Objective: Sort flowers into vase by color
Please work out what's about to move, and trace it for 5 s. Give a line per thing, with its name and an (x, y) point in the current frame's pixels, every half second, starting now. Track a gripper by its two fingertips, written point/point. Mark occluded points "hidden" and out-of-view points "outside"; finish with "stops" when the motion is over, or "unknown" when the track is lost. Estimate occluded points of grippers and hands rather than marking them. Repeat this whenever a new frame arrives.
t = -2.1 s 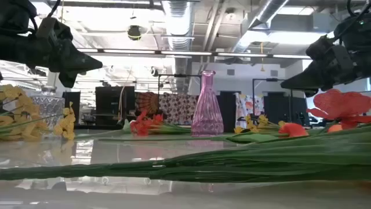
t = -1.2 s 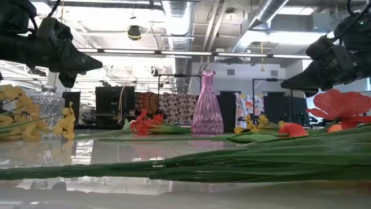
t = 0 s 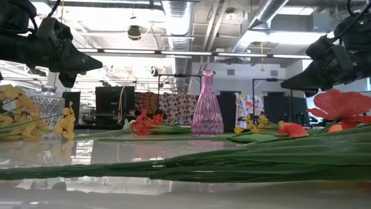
red flower bunch: (161, 125) (161, 125) (161, 125) (161, 125) (161, 125) (161, 125) (163, 125) (162, 75) (164, 35) (174, 22) (181, 14)
robot's left gripper: (101, 65)/(101, 65) (101, 65)/(101, 65) (101, 65)/(101, 65) (101, 65)/(101, 65) (100, 65)/(100, 65) (101, 66)/(101, 66) (100, 65)/(100, 65) (99, 44)/(99, 44) (96, 42)/(96, 42) stops
robot's right gripper: (281, 88)/(281, 89) (281, 88)/(281, 89) (277, 68)/(276, 70) (253, 65)/(253, 67) (212, 105)/(214, 108) (200, 127)/(201, 128) (202, 136)/(203, 137) (195, 99)/(195, 99) (188, 13)/(188, 13) (195, 5)/(195, 5) (187, 26)/(187, 26)

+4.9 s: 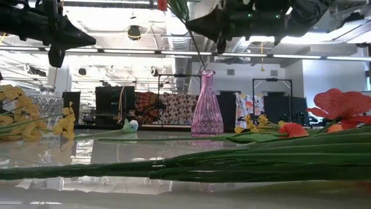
red flower bunch: (181, 13) (183, 18) (185, 22) (198, 27) (214, 31) (226, 35) (226, 35) hidden (226, 35) stops
red flower bunch: (267, 152) (267, 152) (267, 152) (267, 152) (267, 152) (267, 152) (267, 152) (274, 151) (283, 153) hidden (355, 29)
robot's left gripper: (96, 43)/(96, 43) (95, 45)/(95, 45) (95, 48)/(95, 48) (92, 58)/(92, 58) (91, 57)/(91, 57) (85, 50)/(85, 50) (81, 46)/(81, 46) (77, 47)/(77, 47) stops
robot's right gripper: (187, 24)/(187, 24) (194, 35)/(194, 35) (195, 37)/(195, 40) (225, 31)/(222, 41) (270, 11)/(263, 32) outside outside (159, 136)/(178, 158) (238, 182)/(232, 179) (319, 173)/(316, 172) (302, 0)/(300, 3)

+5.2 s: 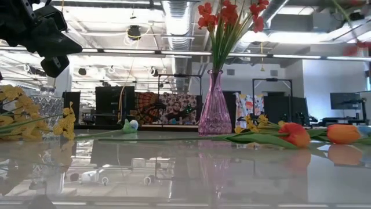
red flower bunch: (355, 29) hidden hidden (260, 36) (266, 97) (279, 123) (279, 124) (279, 124) (278, 117) (274, 83) (269, 49)
robot's left gripper: (79, 49)/(79, 49) (82, 51)/(82, 51) (89, 59)/(89, 59) (90, 63)/(90, 63) (90, 62)/(90, 62) (90, 61)/(90, 61) (90, 61)/(90, 61) (90, 61)/(90, 61) (89, 60)/(89, 60) (88, 58)/(88, 58) (86, 63)/(86, 63)
robot's right gripper: outside outside outside (233, 43)/(232, 43) (240, 101)/(239, 101) (246, 101)/(249, 104) (244, 108)/(256, 109) (234, 107)/(246, 111) (238, 123)/(247, 128) (238, 132)/(244, 136) (241, 86)/(241, 87)

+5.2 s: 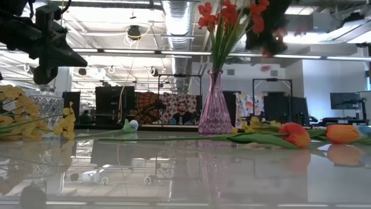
red flower bunch: (267, 35) hidden hidden (227, 9) (192, 24) (190, 18) (201, 11) (218, 8) (221, 14) (212, 24) (210, 24)
robot's left gripper: (86, 65)/(86, 65) (87, 68)/(87, 68) (87, 68)/(87, 68) (87, 69)/(87, 69) (87, 69)/(87, 69) (87, 69)/(87, 69) (86, 70)/(86, 70) (85, 72)/(85, 72) (85, 73)/(85, 73) stops
robot's right gripper: (246, 50)/(247, 50) outside outside outside outside (187, 10)/(188, 10) (192, 17)/(193, 17) outside (209, 16)/(209, 17) (208, 32)/(209, 33) (205, 36)/(205, 37)

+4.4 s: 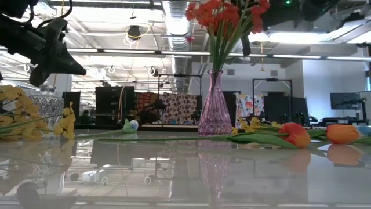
pink glass vase: (214, 107) (217, 107) (220, 107) (224, 107) (233, 107) (246, 106) (251, 106) (258, 106) (264, 106) stops
red flower bunch: (226, 35) (229, 34) (231, 33) (235, 32) (243, 30) (252, 29) (258, 28) (263, 29) (268, 29) stops
red flower bunch: (212, 24) (211, 24) (209, 24) (208, 22) (213, 19) (218, 17) (222, 17) (229, 17) (235, 17) stops
robot's left gripper: (85, 74)/(85, 74) (84, 75)/(84, 75) (84, 75)/(84, 75) (84, 76)/(84, 75) (84, 76)/(84, 76) (84, 75)/(84, 75) (109, 32)/(109, 32) (140, 44)/(140, 38) (192, 38)/(193, 27) (243, 44)/(245, 32) (249, 37)/(250, 30)
robot's right gripper: (208, 32)/(209, 33) (205, 36)/(206, 37) (206, 39)/(207, 40) (209, 42)/(210, 42) (215, 28)/(215, 28) (219, 32)/(220, 32) (221, 31)/(221, 32) (234, 25)/(234, 26) stops

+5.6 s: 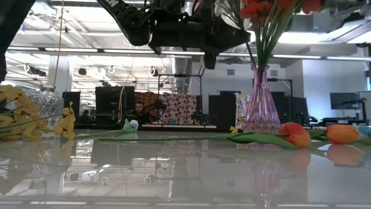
pink glass vase: (261, 106) (255, 106) (251, 106) (246, 106) stops
red flower bunch: (270, 29) (265, 30) (261, 30) (257, 30) stops
red flower bunch: (239, 19) (241, 23) (239, 26) (230, 27) (230, 28) (230, 28) (230, 28) (236, 29) stops
robot's left gripper: (249, 34)/(249, 34) (251, 43)/(251, 43) (249, 53)/(250, 51) (241, 61)/(241, 55) (207, 60)/(205, 58) outside outside outside (227, 3)/(227, 3) outside outside
robot's right gripper: (245, 6)/(246, 13) outside outside outside outside outside outside outside outside outside (263, 71)/(269, 75)

